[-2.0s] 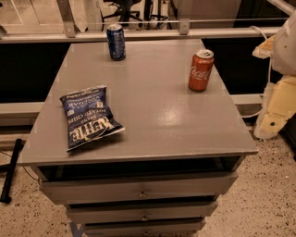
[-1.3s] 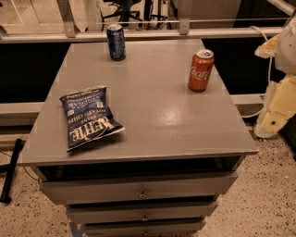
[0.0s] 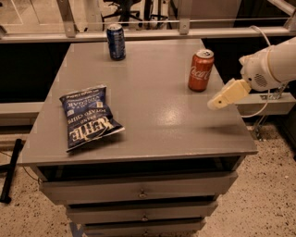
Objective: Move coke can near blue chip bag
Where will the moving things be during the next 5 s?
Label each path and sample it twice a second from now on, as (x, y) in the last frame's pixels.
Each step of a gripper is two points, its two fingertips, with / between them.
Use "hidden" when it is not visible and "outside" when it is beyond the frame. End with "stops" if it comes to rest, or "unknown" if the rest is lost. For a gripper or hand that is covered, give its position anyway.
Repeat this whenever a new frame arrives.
red Coca-Cola can: (201, 71) (201, 71) (201, 71) (201, 71) (201, 70) (201, 64) (200, 64) (188, 64) (168, 72) (151, 81) (142, 88)
robot gripper with yellow fingers: (211, 105)/(240, 61) (202, 94)/(234, 58) (193, 82)/(228, 55) (190, 78)/(210, 59) (191, 74)/(200, 62) (190, 68)/(199, 56) (190, 69)/(198, 56) (178, 69)/(186, 56) (158, 77)/(166, 64) (142, 87)/(150, 73) (134, 94)/(142, 80)

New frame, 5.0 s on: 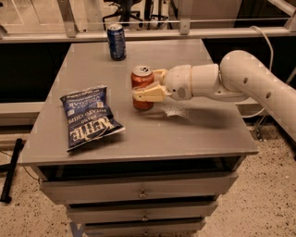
red Coca-Cola can: (142, 88) (140, 86) (132, 81) (132, 78) (132, 77) (131, 92) (130, 96) (130, 96) (129, 96) (126, 96) (122, 97)
robot gripper with yellow fingers: (134, 94)/(142, 80) (131, 93)/(138, 78) (122, 89)/(130, 73) (121, 86)/(130, 70) (121, 85)/(130, 69) (122, 99)/(129, 83) (120, 104)/(128, 88) (121, 104)/(128, 88) (119, 112)/(127, 84) (118, 124)/(125, 79) (113, 128)/(119, 78)

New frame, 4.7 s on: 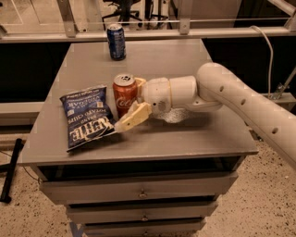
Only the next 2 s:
red Coca-Cola can: (126, 96) (120, 98) stops
robot gripper with yellow fingers: (117, 128)/(124, 77) (111, 128)/(117, 78) (122, 121)/(130, 71) (145, 105)/(159, 56) (176, 82)/(201, 32)

